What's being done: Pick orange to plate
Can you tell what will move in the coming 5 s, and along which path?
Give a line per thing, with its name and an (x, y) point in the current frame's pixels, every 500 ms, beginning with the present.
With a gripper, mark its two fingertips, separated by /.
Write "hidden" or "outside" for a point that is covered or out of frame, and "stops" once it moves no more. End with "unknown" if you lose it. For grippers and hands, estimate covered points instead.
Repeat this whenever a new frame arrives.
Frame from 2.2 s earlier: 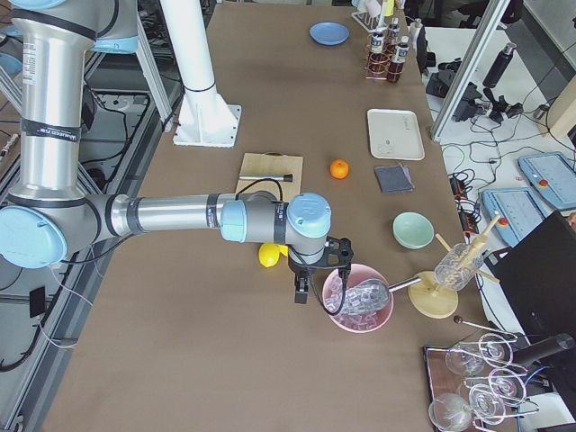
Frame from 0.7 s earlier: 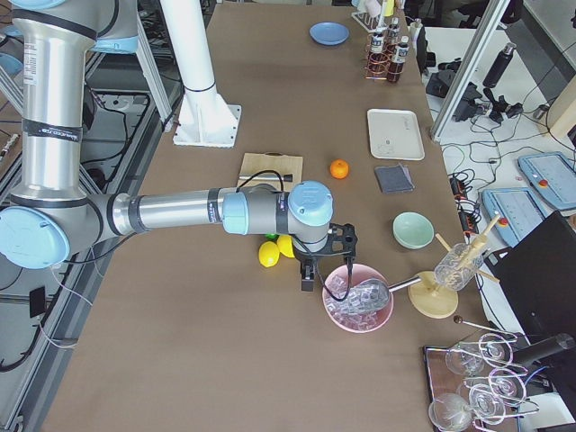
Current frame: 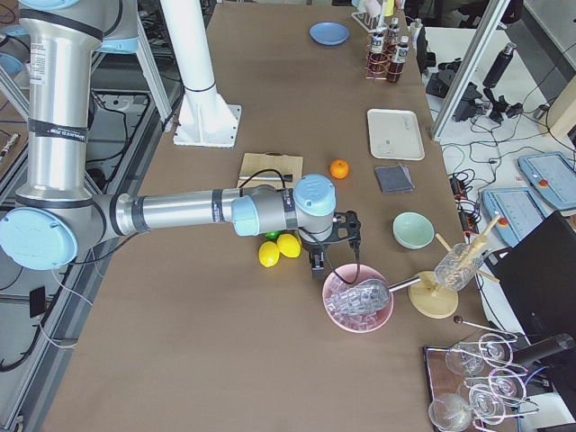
blue plate: (329, 33) (329, 33) (329, 33) (329, 33) (329, 33) (331, 34) (334, 35) (336, 36) (338, 46) (339, 58) (330, 80)
left gripper: (318, 278)/(318, 266) (328, 254)/(327, 242) (337, 231)/(335, 218) (338, 214)/(336, 201) (339, 197)/(338, 185) (338, 189)/(337, 176) (336, 186)/(336, 173) (334, 183)/(334, 170) (336, 178)/(336, 166) (338, 173)/(337, 162) (341, 174)/(339, 162)
right gripper: outside outside (326, 12)/(326, 9) (328, 18)/(328, 15) (330, 25)/(330, 21) (332, 27)/(332, 23) (334, 26)/(334, 23) (336, 25)/(336, 23) (335, 34)/(335, 31) (333, 45)/(333, 42) (324, 67)/(324, 65)

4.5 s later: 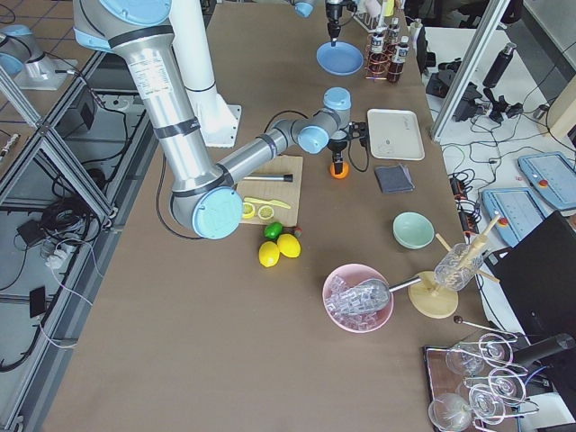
orange: (339, 169) (339, 169) (339, 169) (339, 169) (339, 169) (339, 165) (338, 151) (336, 137) (329, 128) (319, 122) (309, 117)
blue plate: (339, 58) (330, 81) (321, 103) (317, 108) (312, 114) (309, 118) (309, 120) stops
left gripper: (338, 173)/(337, 162) (341, 174)/(339, 162) (343, 175)/(340, 163) (343, 175)/(340, 164) (342, 175)/(340, 164) (341, 171)/(339, 160) (339, 157)/(338, 146) (337, 142)/(336, 132) (329, 133)/(329, 123) (318, 127)/(319, 118) (309, 122)/(310, 113)
right gripper: (333, 45)/(333, 42) (323, 68)/(323, 66) (314, 90)/(314, 88) (309, 96)/(309, 93) (305, 101)/(305, 98) (302, 102)/(302, 99) (305, 96)/(305, 91) (308, 89)/(308, 83) (313, 81)/(312, 75) (318, 72)/(317, 66) (323, 64)/(322, 58)

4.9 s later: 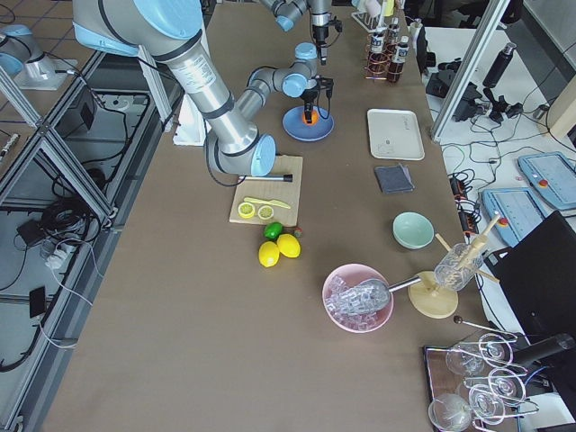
left gripper: (309, 121)/(310, 112) (310, 125)/(310, 115) (311, 129)/(311, 117) (312, 132)/(311, 119) (345, 195)/(342, 182) (375, 259)/(371, 247) (356, 338)/(353, 325) (342, 345)/(339, 332) (328, 346)/(326, 334) (314, 346)/(313, 333) (302, 346)/(301, 333)
right gripper: (323, 65)/(322, 58) (325, 62)/(324, 56) (327, 59)/(325, 54) (328, 57)/(327, 51) (328, 35)/(327, 30) (328, 13)/(327, 9) (325, 10)/(325, 6) stops

